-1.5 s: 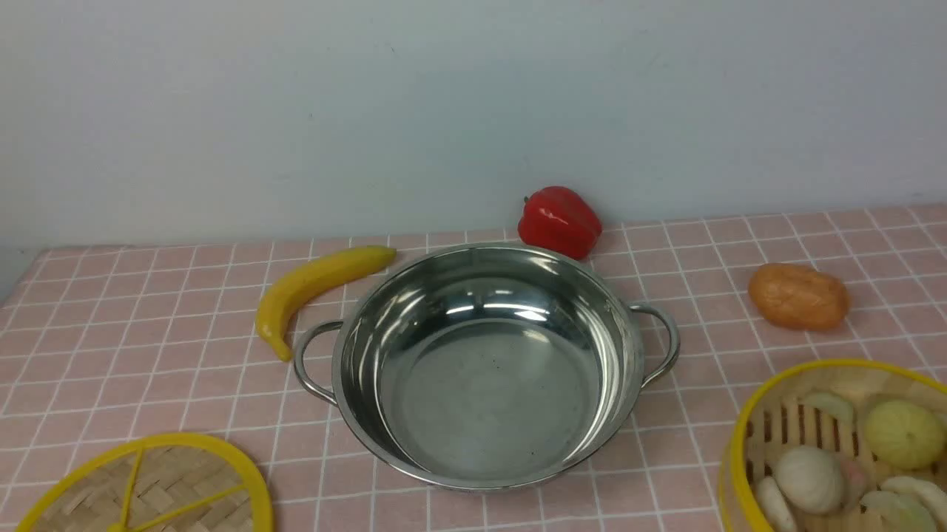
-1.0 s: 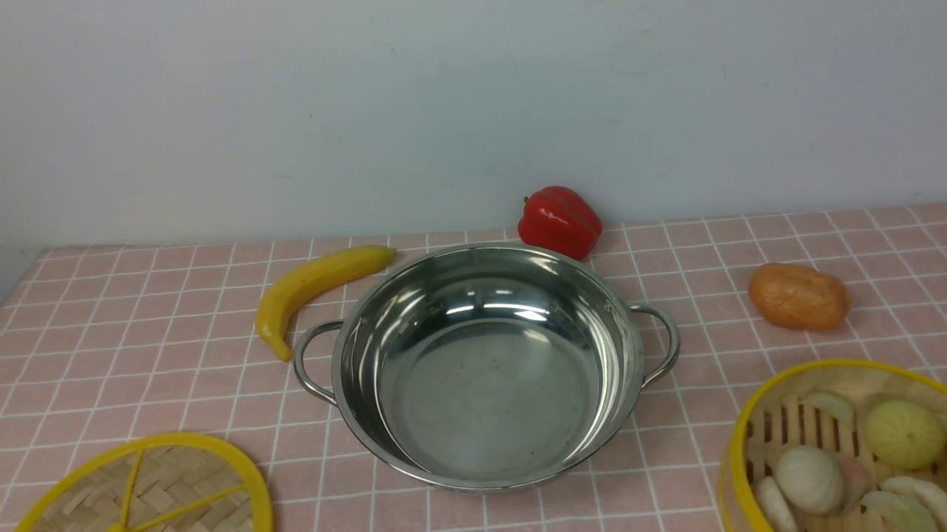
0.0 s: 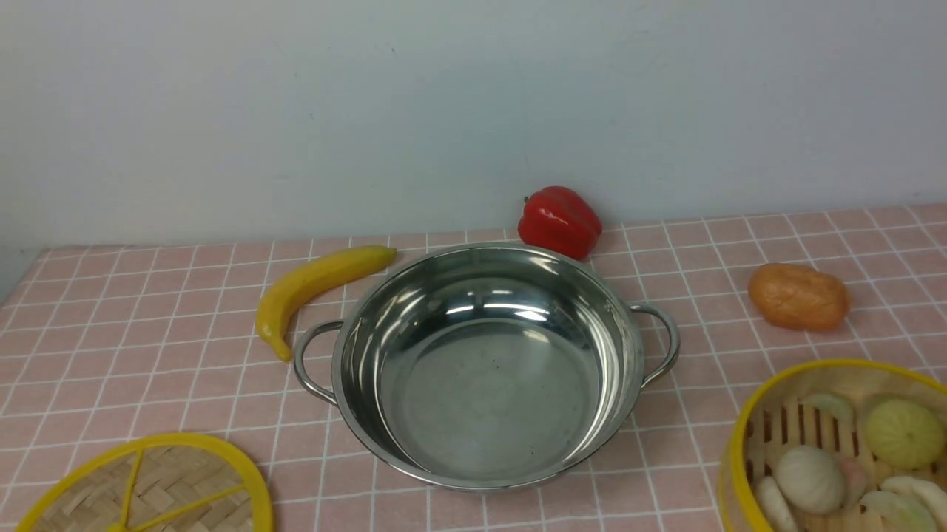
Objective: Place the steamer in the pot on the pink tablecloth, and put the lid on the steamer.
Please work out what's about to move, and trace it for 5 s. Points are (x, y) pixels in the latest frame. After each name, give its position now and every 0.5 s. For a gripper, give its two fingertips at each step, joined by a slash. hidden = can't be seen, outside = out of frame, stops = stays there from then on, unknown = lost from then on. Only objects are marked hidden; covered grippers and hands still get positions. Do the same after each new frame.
yellow-rimmed bamboo steamer with food: (854, 476) (854, 476) (854, 476) (854, 476) (854, 475) (865, 446) (812, 333) (566, 271) (494, 328) (495, 361) (487, 370)
robot's right gripper: outside outside outside/(946, 531) outside outside outside (828, 415)/(832, 404) (563, 360)/(562, 349) (513, 418)/(512, 409) (508, 443)/(508, 434) (494, 461)/(495, 414)

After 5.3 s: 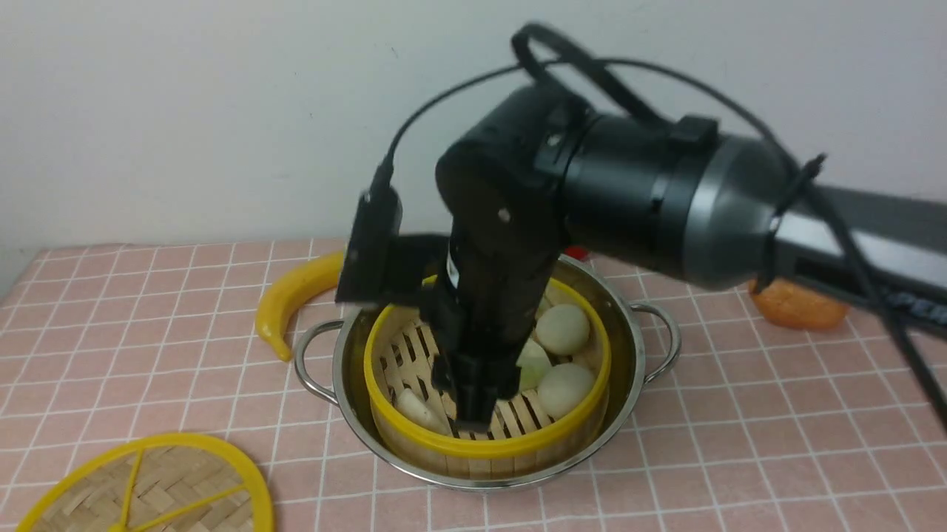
robot's left gripper: outside outside outside outside outside outside outside outside outside outside/(21, 526) (84, 512)/(122, 506)
robot's right gripper: (462, 375)/(473, 323) (426, 169)/(426, 169) (446, 176)/(448, 175) outside outside outside outside stops

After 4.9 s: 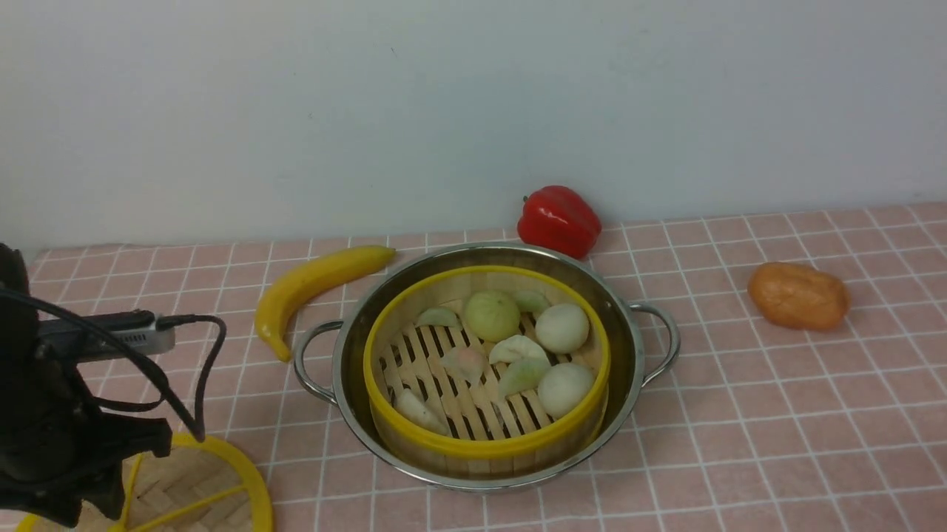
yellow-rimmed woven bamboo lid: (133, 531) (133, 531) (80, 441) (177, 300) (344, 284) (464, 322) (480, 332) (485, 341) (493, 333) (499, 308) (507, 271)
robot's left gripper: (72, 513)/(111, 507) outside (15, 490)/(36, 492) (127, 250)/(137, 264) (369, 237)/(369, 254) (442, 276)/(439, 291) (457, 288)/(454, 302) (468, 297)/(464, 311) (474, 293)/(471, 307) (478, 276)/(475, 291) (480, 229)/(478, 244)

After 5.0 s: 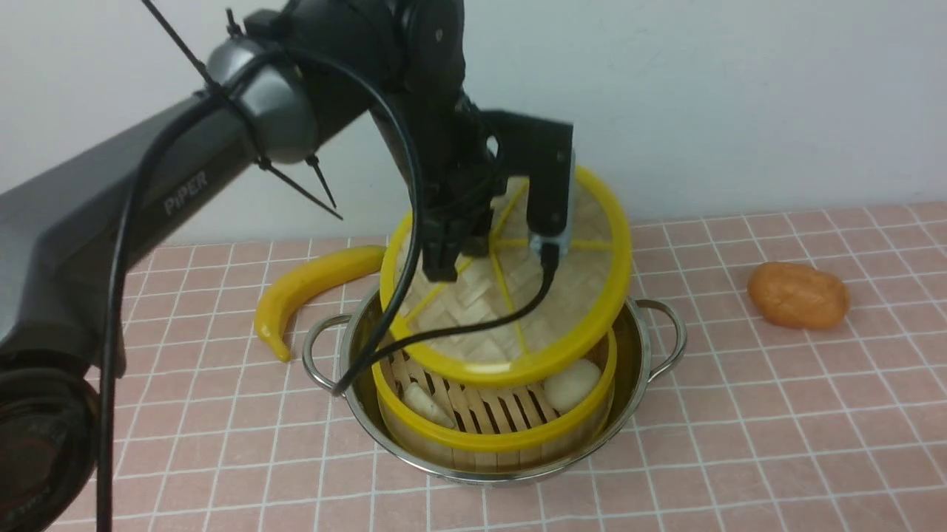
yellow-rimmed woven bamboo lid: (506, 272) (521, 258) (507, 297) (494, 329) (485, 337) (486, 336) (490, 336) (498, 339) stops
robot's left gripper: (479, 235)/(477, 250) (495, 217)/(496, 233) (465, 255)/(465, 272) (468, 284)/(467, 299) (457, 290)/(454, 304) (462, 292)/(460, 306) (469, 284)/(467, 299) (484, 279)/(482, 296) (494, 255)/(491, 302) (459, 290)/(466, 318) (447, 269)/(454, 287)

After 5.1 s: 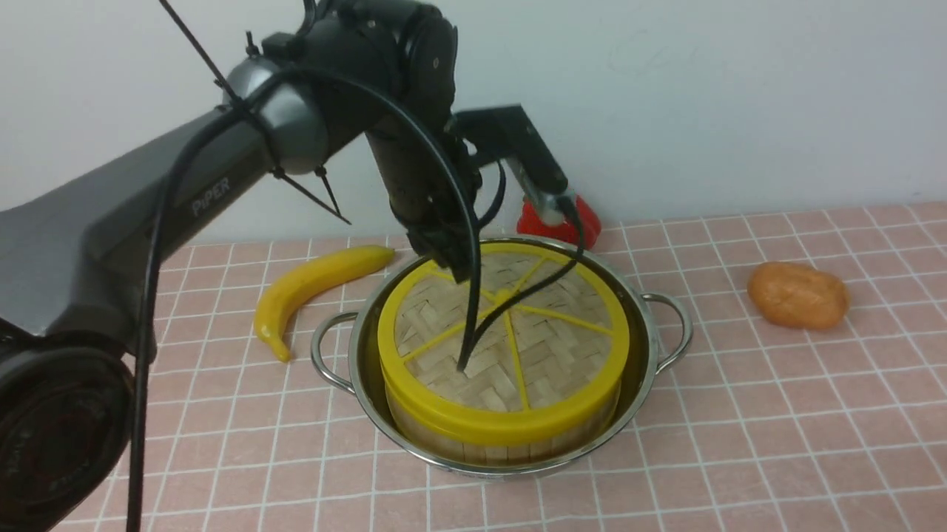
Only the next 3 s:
robot's left gripper: (442, 240)/(451, 259) (349, 37)/(349, 37) outside (243, 150)/(249, 153) (49, 493)/(60, 493) outside outside

